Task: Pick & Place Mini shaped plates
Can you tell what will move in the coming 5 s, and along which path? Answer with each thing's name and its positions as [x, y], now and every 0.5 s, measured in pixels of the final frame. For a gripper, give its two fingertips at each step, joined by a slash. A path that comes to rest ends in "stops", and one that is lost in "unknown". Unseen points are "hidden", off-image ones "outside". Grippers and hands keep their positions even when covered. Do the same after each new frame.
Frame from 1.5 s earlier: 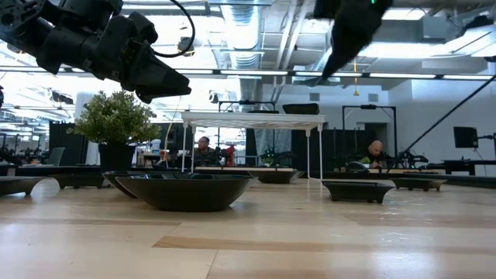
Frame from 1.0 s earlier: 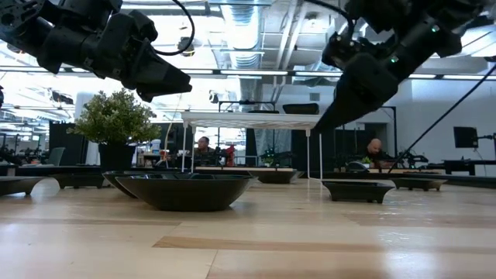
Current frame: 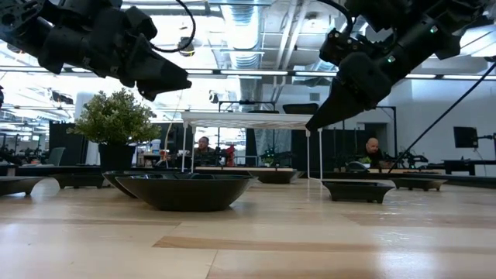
robot's left gripper: [191, 100]/[188, 93] [160, 71]/[137, 61] [172, 117]/[158, 114] [168, 84]/[151, 75] [227, 99]/[218, 90] [232, 123]/[221, 111] [237, 140]/[230, 132] [235, 167]/[226, 162] [231, 195]/[219, 189] [230, 195]/[219, 190] [227, 209]/[217, 203]
robot's right gripper: [307, 128]/[308, 128] [307, 128]/[308, 128] [310, 129]/[309, 129] [310, 128]/[309, 128] [311, 128]/[310, 128] [312, 128]/[311, 128] [314, 128]/[312, 128] [319, 129]/[317, 130] stops

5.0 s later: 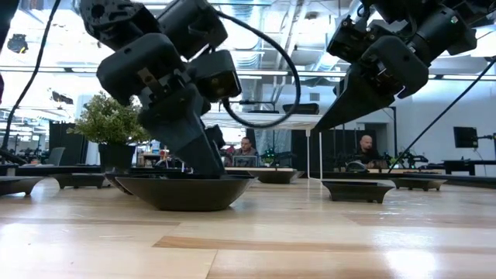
black boat-shaped plate: [186, 193] [184, 193] [182, 194] [180, 195] [192, 187] [213, 152] [240, 99] [256, 83] [251, 101] stops
black flared plate: [164, 185] [153, 185] [143, 184] [133, 184] stops
robot's left gripper: [227, 209]/[217, 203] [231, 215]/[220, 206] [229, 213]/[222, 208] [230, 204]/[230, 204] [234, 200]/[234, 200] [251, 132]/[251, 132] [253, 63]/[253, 63] [247, 87]/[247, 87] [243, 100]/[243, 100] stops
robot's right gripper: [319, 128]/[318, 129] [319, 128]/[318, 129] [319, 128]/[318, 129] [319, 128]/[318, 129] [319, 128]/[318, 129] [319, 129]/[318, 129] [306, 121]/[307, 121] [297, 117]/[300, 118] [293, 93]/[297, 95] [278, 84]/[282, 87] [274, 77]/[282, 83]

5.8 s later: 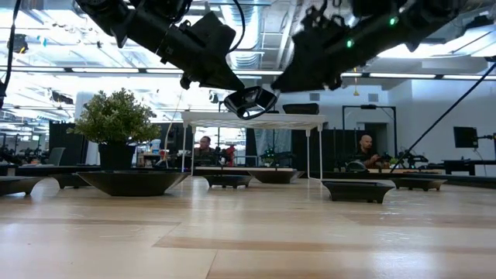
robot's right gripper: [271, 86]/[280, 89] [253, 96]/[261, 96] [257, 102]/[265, 101] [258, 102]/[264, 101] [258, 102]/[264, 101] [258, 102]/[264, 101] [260, 98]/[266, 98] [262, 98]/[266, 97] [263, 98]/[264, 98] [264, 98]/[264, 98] [267, 94]/[267, 94]

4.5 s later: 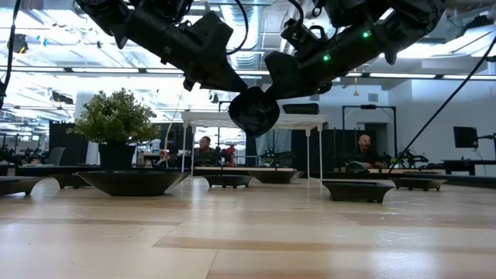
black boat-shaped plate: [254, 111] [256, 105] [265, 57] [263, 77] [261, 95] [261, 104] [263, 111] stops
robot's left gripper: [244, 104]/[245, 103] [234, 103]/[237, 102] [198, 83]/[200, 81] [181, 68]/[182, 65] [182, 65]/[183, 62] [182, 65]/[183, 62] [182, 65]/[183, 62] [183, 64]/[183, 60] [182, 58]/[180, 53] stops
robot's right gripper: [264, 98]/[264, 98] [267, 94]/[267, 94] [277, 48]/[277, 48] [268, 69]/[268, 69] [266, 100]/[266, 100] [263, 98]/[263, 98] [261, 99]/[263, 101] [261, 66]/[263, 68] [263, 93]/[264, 91] [270, 137]/[269, 133] [275, 169]/[274, 164]

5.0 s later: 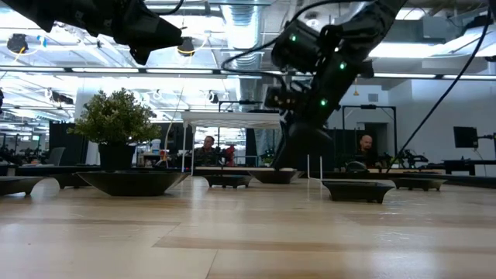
black boat-shaped plate: [276, 177] [276, 177] [276, 177] [276, 177] [277, 177] [262, 156] [243, 131] [243, 95] [250, 94] [257, 92] [263, 91]
robot's right gripper: [275, 169]/[274, 164] [274, 173]/[273, 167] [276, 173]/[276, 168] [277, 175]/[277, 171] [279, 173]/[279, 173] [274, 165]/[274, 165] [250, 127]/[250, 127] [245, 90]/[245, 90] [239, 65]/[239, 65] [256, 82]/[256, 82] [254, 81]/[254, 81]

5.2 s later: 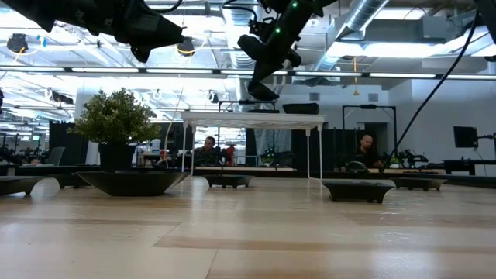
black boat-shaped plate: [263, 91] [266, 98] [261, 102] [262, 108] stops
robot's left gripper: [183, 54]/[181, 48] [183, 54]/[181, 48] [183, 54]/[181, 48] [183, 54]/[181, 48] [181, 49]/[178, 43] [178, 34]/[173, 28] [206, 73]/[203, 69] [209, 101]/[207, 97] [197, 145]/[192, 145] [180, 165]/[178, 162] [162, 181]/[161, 178]
robot's right gripper: [254, 82]/[254, 82] [256, 88]/[256, 88] [257, 90]/[257, 90] [254, 89]/[258, 89] [241, 64]/[244, 62] [237, 45]/[240, 42] [267, 45]/[270, 42] [306, 82]/[309, 81] [302, 88]/[304, 87] stops

